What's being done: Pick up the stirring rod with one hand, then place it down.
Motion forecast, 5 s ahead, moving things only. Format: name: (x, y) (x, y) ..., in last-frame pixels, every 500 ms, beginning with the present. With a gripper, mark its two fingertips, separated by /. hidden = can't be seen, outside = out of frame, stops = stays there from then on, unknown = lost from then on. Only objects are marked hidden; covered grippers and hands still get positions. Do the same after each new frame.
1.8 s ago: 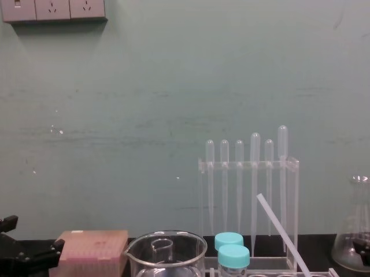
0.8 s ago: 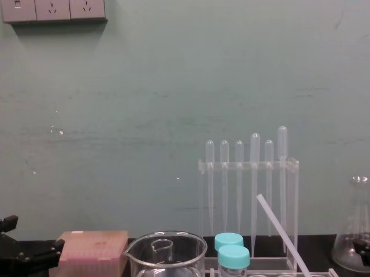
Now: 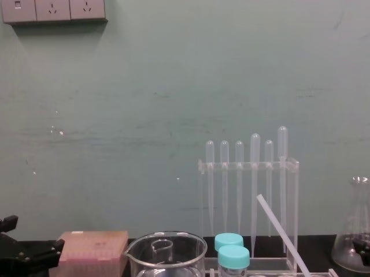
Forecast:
white stirring rod: (299, 261) (299, 261) (299, 261) (299, 261) (299, 261) (299, 261) (299, 261) (303, 247) (311, 214) (328, 152) (333, 180)
right gripper: (355, 244)/(369, 222) (368, 175)/(369, 150) (286, 166)/(324, 134) (265, 213)/(294, 198) (258, 234)/(284, 222) (258, 236)/(281, 226) (264, 233)/(277, 227) (274, 214)/(280, 212) (285, 173)/(291, 170) (312, 110)/(318, 108) (318, 136)/(324, 133)

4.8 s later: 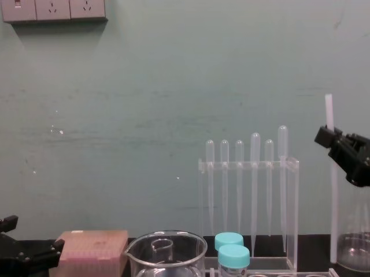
white stirring rod: (334, 179) (333, 179) (333, 177) (332, 177) (332, 177) (332, 177) (332, 177) (332, 177) (332, 177) (332, 177) (333, 186)

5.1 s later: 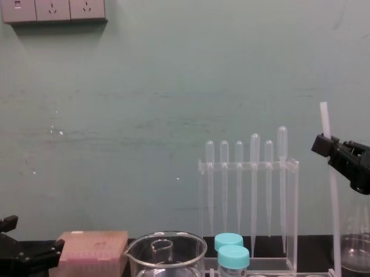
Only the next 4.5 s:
white stirring rod: (334, 189) (325, 206) (313, 232) (304, 253) (303, 259) (301, 261) stops
right gripper: (314, 144)/(321, 141) (305, 163)/(311, 160) (290, 191)/(296, 188) (279, 214)/(285, 211) (276, 221)/(284, 215) (270, 221)/(285, 209) (283, 194)/(306, 180) (308, 146)/(341, 135) (337, 169)/(359, 153) (360, 203)/(369, 180)

